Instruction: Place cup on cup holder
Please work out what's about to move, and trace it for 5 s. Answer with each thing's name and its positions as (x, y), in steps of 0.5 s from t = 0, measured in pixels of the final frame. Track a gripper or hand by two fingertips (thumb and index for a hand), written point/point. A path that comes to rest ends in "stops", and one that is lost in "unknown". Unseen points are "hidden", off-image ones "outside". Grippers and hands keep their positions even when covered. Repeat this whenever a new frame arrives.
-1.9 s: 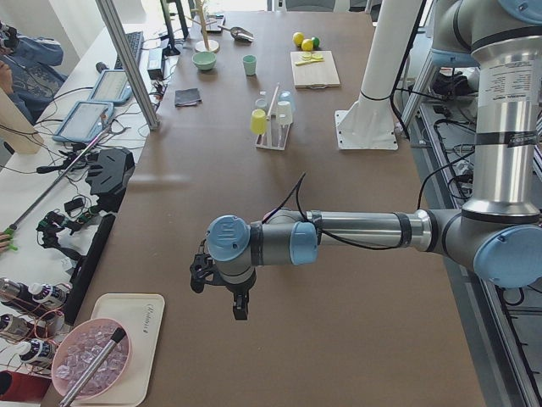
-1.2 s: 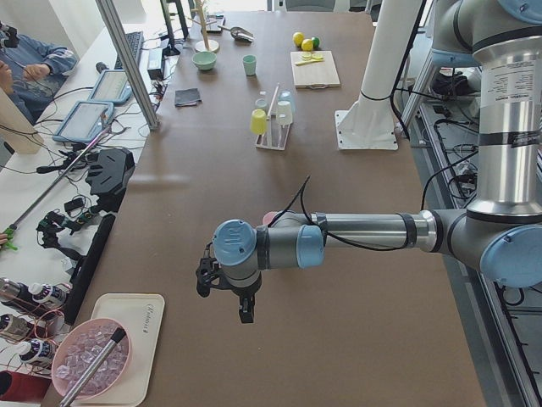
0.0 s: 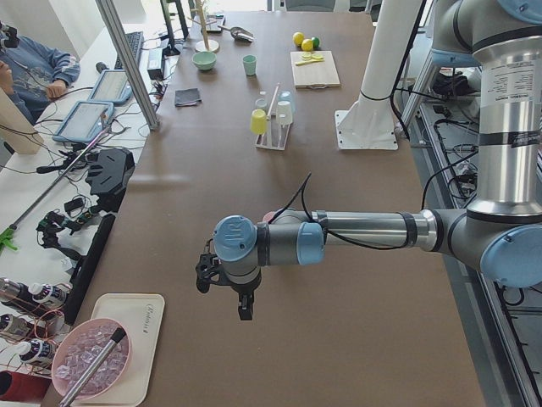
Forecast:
human hand on the right: (49, 87)/(46, 93) (49, 87)/(45, 93) (44, 82)/(40, 87) (32, 70)/(27, 72) (19, 58)/(13, 59) (10, 51)/(4, 51) (8, 51)/(2, 50) (6, 51)/(1, 50) (6, 49)/(1, 49) (8, 47)/(2, 46) (10, 45)/(3, 44)
robot's left gripper: (249, 312)/(251, 279) (243, 308)/(246, 276) (240, 304)/(243, 272) (228, 286)/(235, 257) (222, 265)/(232, 240) (232, 242)/(241, 221) (245, 229)/(254, 210) (246, 220)/(256, 203) (251, 217)/(265, 202) (249, 220)/(265, 206) (251, 225)/(267, 211)
robot's right gripper: (280, 6)/outside (280, 6)/outside (280, 6)/outside (279, 6)/outside (278, 6)/outside (278, 6)/outside (274, 5)/outside (262, 3)/outside (255, 15)/(252, 8) (248, 24)/(247, 18) (242, 37)/(240, 30)

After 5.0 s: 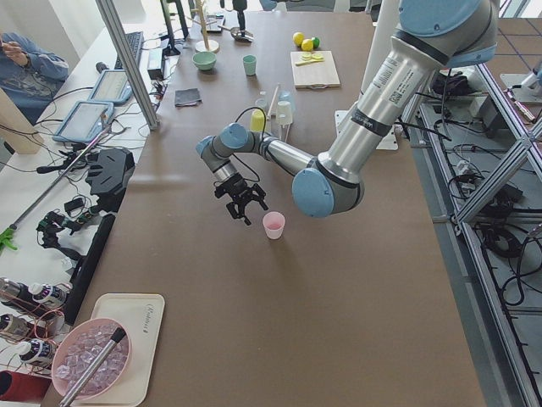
pink cup: (274, 226) (274, 227) (274, 228) (274, 230) (274, 231) (266, 225) (260, 211) (262, 180) (263, 150) (267, 126) (276, 116)
robot's left gripper: (251, 225)/(267, 211) (255, 231)/(271, 216) (261, 238)/(276, 221) (265, 241)/(279, 224) (269, 241)/(280, 226) (257, 237)/(269, 223) (253, 224)/(263, 210) (258, 196)/(270, 183) (253, 161)/(266, 151) (268, 132)/(281, 123) (280, 119)/(292, 109)
robot's right gripper: (241, 37)/(240, 31) (236, 52)/(234, 46) (240, 69)/(236, 61) (239, 68)/(233, 61) (238, 70)/(232, 62) (239, 72)/(234, 65) (246, 77)/(239, 70) (248, 76)/(239, 70) (251, 75)/(241, 70) (255, 75)/(244, 70) (255, 72)/(244, 68)

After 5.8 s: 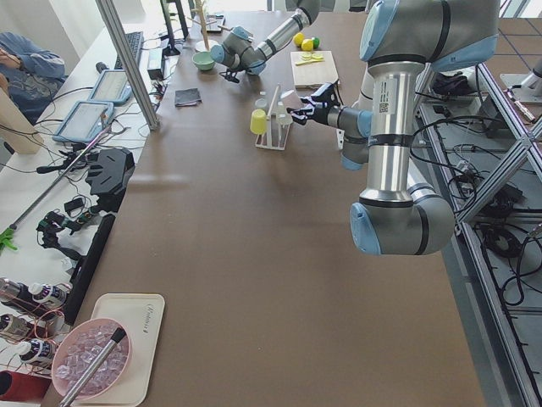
pink cup: (290, 100) (284, 99) (278, 99) (274, 99) (276, 101) (277, 104) (279, 110) (280, 116) (281, 122) stops
green cup: (251, 67) (245, 59) (239, 51) (235, 44) (237, 37) (240, 32) (247, 37) (254, 43) (261, 49) (262, 62) (263, 70)
robot's left gripper: (287, 110)/(297, 100) (284, 104)/(293, 96) (274, 106)/(283, 97) (270, 108)/(279, 99) (271, 109)/(280, 101) (274, 113)/(283, 105) (275, 114)/(285, 104) (275, 114)/(287, 102) (272, 129)/(287, 119) (256, 167)/(271, 153) (258, 207)/(265, 187)
robot's right gripper: (257, 73)/(246, 69) (255, 66)/(247, 65) (249, 57)/(240, 56) (238, 49)/(229, 47) (235, 39)/(226, 37) (245, 38)/(235, 35) (249, 40)/(239, 38) (257, 45)/(246, 45) (262, 54)/(250, 53) (262, 65)/(249, 64) (270, 79)/(257, 78)

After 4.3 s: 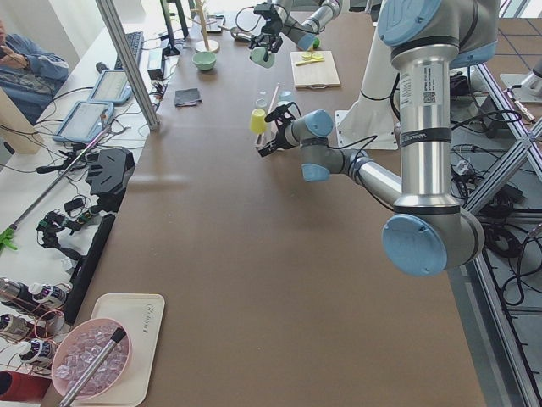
green cup: (263, 57) (263, 67) (264, 75) (262, 79) (259, 81) (258, 84) (257, 86) (259, 86) (261, 86) (263, 92) (264, 99)
robot's left gripper: (260, 152)/(276, 140) (257, 196)/(267, 177) (261, 229)/(262, 207) (250, 252)/(244, 228) (247, 272)/(233, 245) (234, 272)/(234, 240) (232, 272)/(239, 241) (238, 274)/(243, 244) (244, 280)/(248, 248) (250, 285)/(252, 254) (251, 286)/(253, 254)
robot's right gripper: (262, 60)/(249, 59) (268, 76)/(256, 75) (267, 81)/(255, 79) (260, 81)/(248, 79) (258, 82)/(246, 80) (255, 88)/(244, 85) (257, 88)/(245, 86) (258, 89)/(247, 87) (260, 88)/(248, 86) (262, 88)/(250, 86) (266, 82)/(249, 80)

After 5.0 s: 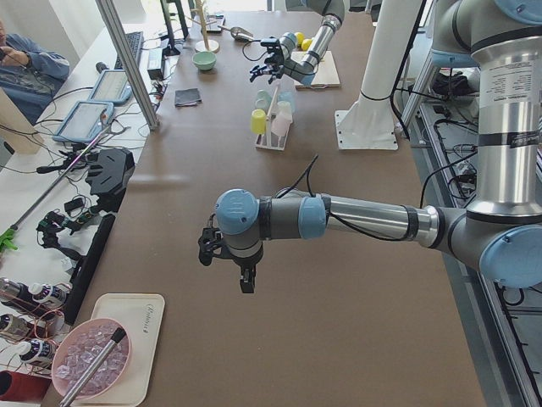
robot's right gripper: (266, 82)/(249, 80) (257, 74)/(240, 71) (254, 61)/(237, 58) (248, 52)/(234, 48) (242, 44)/(234, 36) (246, 41)/(244, 32) (261, 30)/(261, 22) (265, 17)/(266, 10) (266, 9)/(268, 3) (264, 4)/outside (264, 4)/outside

